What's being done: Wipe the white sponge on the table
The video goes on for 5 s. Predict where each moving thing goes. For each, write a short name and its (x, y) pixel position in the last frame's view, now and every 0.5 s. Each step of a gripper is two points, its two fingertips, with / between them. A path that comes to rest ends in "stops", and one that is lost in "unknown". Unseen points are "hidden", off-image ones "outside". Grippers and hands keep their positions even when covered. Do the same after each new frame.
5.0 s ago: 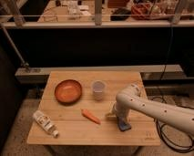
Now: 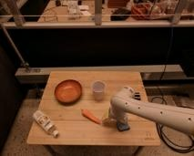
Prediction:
robot's right gripper: (124, 124)/(104, 122) (125, 124)/(105, 123) (125, 124)/(105, 123) (124, 123)/(104, 124) (124, 123)/(104, 124) (123, 123)/(104, 124) (123, 122)/(104, 124) (122, 122)/(103, 125) (121, 121)/(102, 125) (121, 121)/(102, 125) (120, 120)/(101, 125)

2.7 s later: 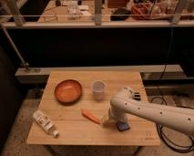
robot's right gripper: (124, 123)/(104, 124) (123, 122)/(103, 125) (122, 122)/(103, 125) (121, 121)/(102, 125) (120, 120)/(101, 125) (120, 120)/(101, 125) (120, 119)/(101, 124) (120, 118)/(101, 125) (127, 118)/(108, 122) (135, 120)/(116, 121) (135, 121)/(116, 122)

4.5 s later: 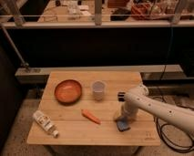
blue-grey sponge: (123, 121) (123, 121) (123, 121) (124, 121) (125, 120) (126, 119) (127, 119) (126, 119) (123, 120) (120, 124) (118, 130)
robot's right gripper: (135, 120)/(116, 121) (135, 121)/(116, 122) (131, 122)/(120, 122) (126, 121)/(125, 121) (126, 120)/(124, 120) (127, 116)/(125, 116) (125, 117)/(124, 118) (124, 117)/(123, 117) (121, 117)/(120, 117) (117, 119)/(115, 119) (114, 127)/(113, 127)

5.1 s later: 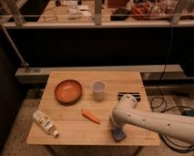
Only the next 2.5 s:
blue-grey sponge: (117, 132) (130, 134) (131, 125) (133, 117) (125, 120) (115, 126)
robot's right gripper: (115, 128)/(114, 129) (128, 131)/(127, 131) (138, 126)/(137, 127) (134, 115)/(133, 115) (121, 114)/(120, 114) (111, 122)/(109, 123)

